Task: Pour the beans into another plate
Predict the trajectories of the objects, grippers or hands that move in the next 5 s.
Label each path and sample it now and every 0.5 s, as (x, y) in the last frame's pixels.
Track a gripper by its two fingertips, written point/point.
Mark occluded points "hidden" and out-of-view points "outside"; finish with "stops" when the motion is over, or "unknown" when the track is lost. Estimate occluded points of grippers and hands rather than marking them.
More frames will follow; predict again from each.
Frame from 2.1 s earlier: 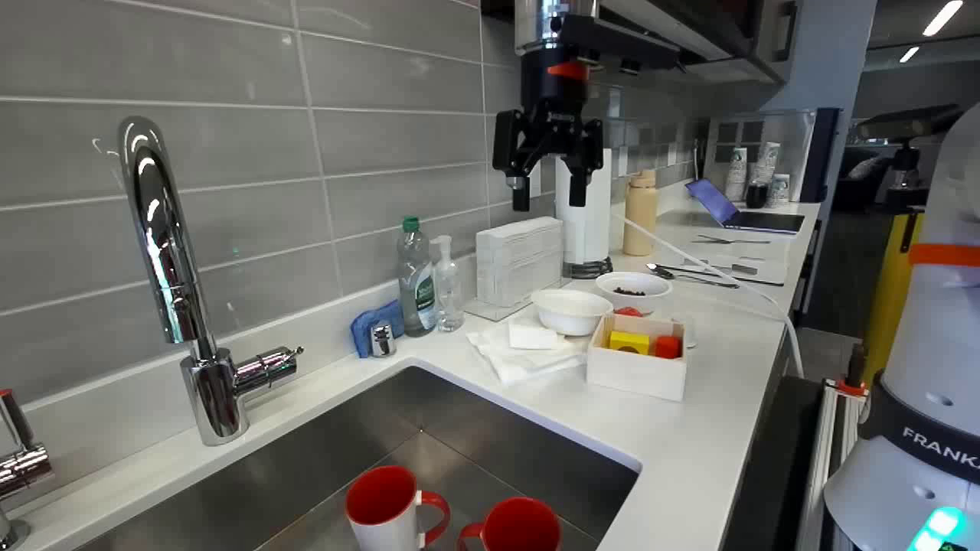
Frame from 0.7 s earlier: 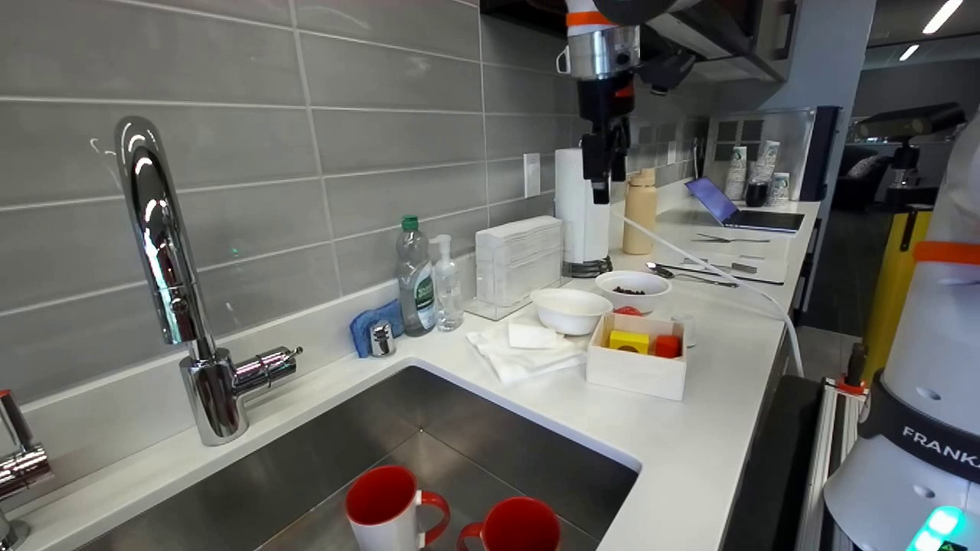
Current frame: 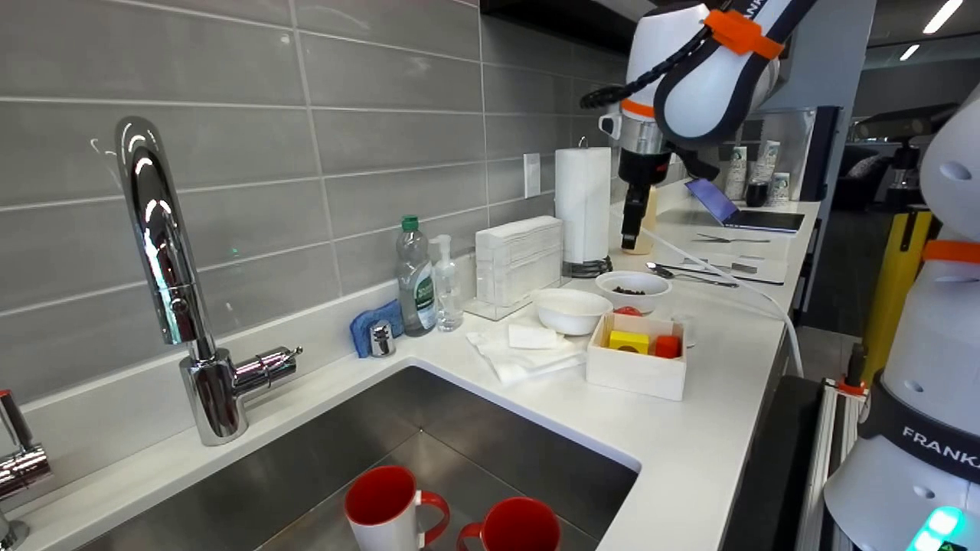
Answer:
white bowl: (632, 292) (632, 292) (632, 292) (632, 292) (632, 292) (636, 289) (640, 286) (638, 277) (632, 266) (608, 257) (579, 249)
gripper: (632, 220)/(627, 246) (649, 240)/(646, 269) (658, 258)/(658, 290) (653, 267)/(651, 298) (647, 285)/(646, 307) (643, 300)/(643, 301) (641, 295)/(641, 295) (637, 281)/(637, 281) (628, 271)/(628, 271) (603, 258)/(603, 258) (573, 248)/(573, 248)

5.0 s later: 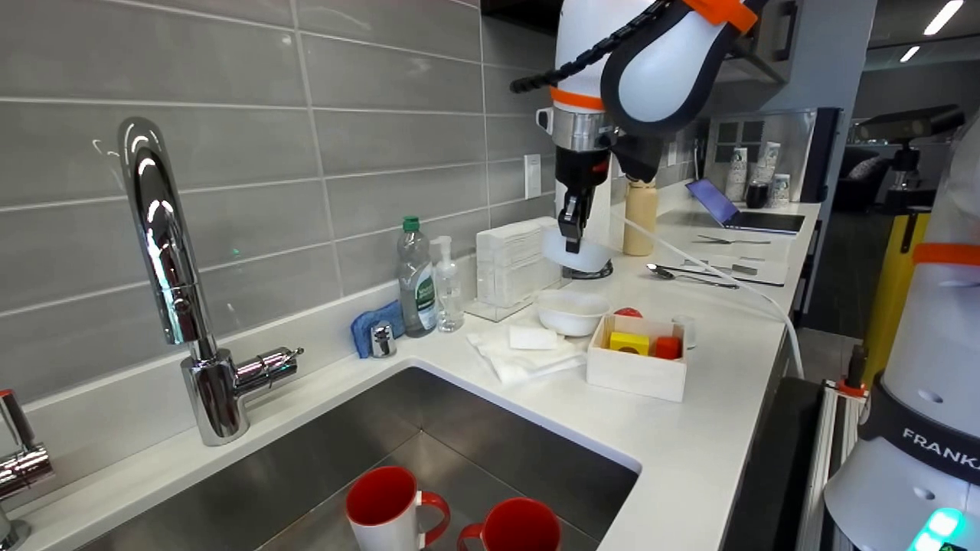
white bowl: (579, 249) (581, 253) (584, 257) (582, 262) (570, 255) (562, 255) (561, 251) (564, 251) (560, 249) (558, 244) (554, 241)
dark beans: hidden hidden hidden hidden hidden hidden hidden (566, 276) (565, 280) (568, 290) (567, 296)
gripper: (573, 248)/(573, 248) (572, 243)/(572, 243) (578, 251)/(578, 251) (579, 255)/(579, 255) (566, 244)/(566, 244) (561, 246)/(561, 246) (562, 238)/(562, 238) (565, 238)/(565, 238) (562, 233)/(562, 233) (561, 228)/(561, 228) (556, 221)/(556, 221)

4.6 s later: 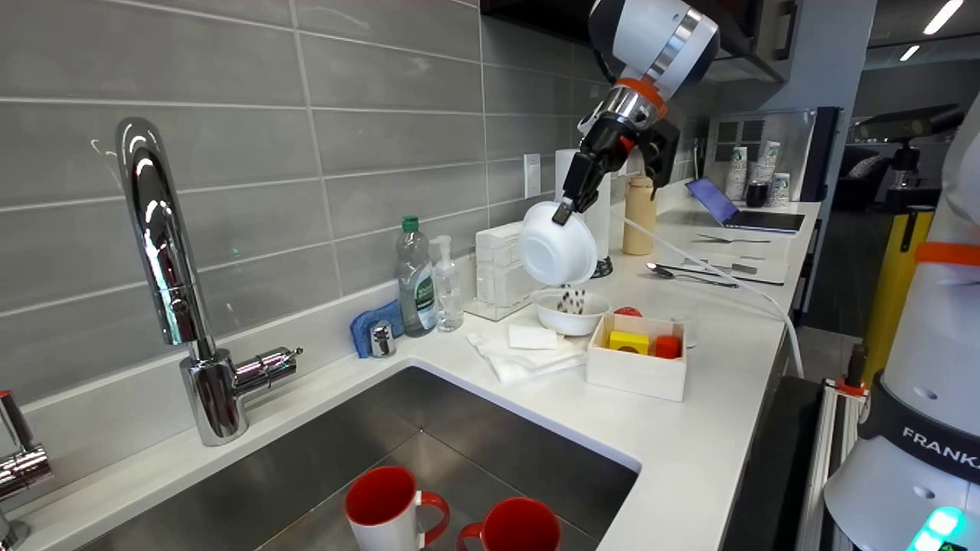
white bowl: (557, 243) (554, 240) (552, 237) (552, 233) (543, 236) (546, 240) (554, 243) (569, 243) (603, 240) (632, 252) (643, 272)
dark beans: (568, 292) (567, 297) (567, 302) (569, 308) stops
gripper: (560, 226)/(560, 226) (555, 220)/(555, 220) (557, 216)/(557, 216) (556, 210)/(556, 210) (550, 214)/(550, 214) (538, 233)/(538, 233) (544, 239)/(544, 239) (566, 232)/(566, 232) (597, 237)/(597, 237) (629, 250)/(629, 250) (637, 275)/(637, 275)

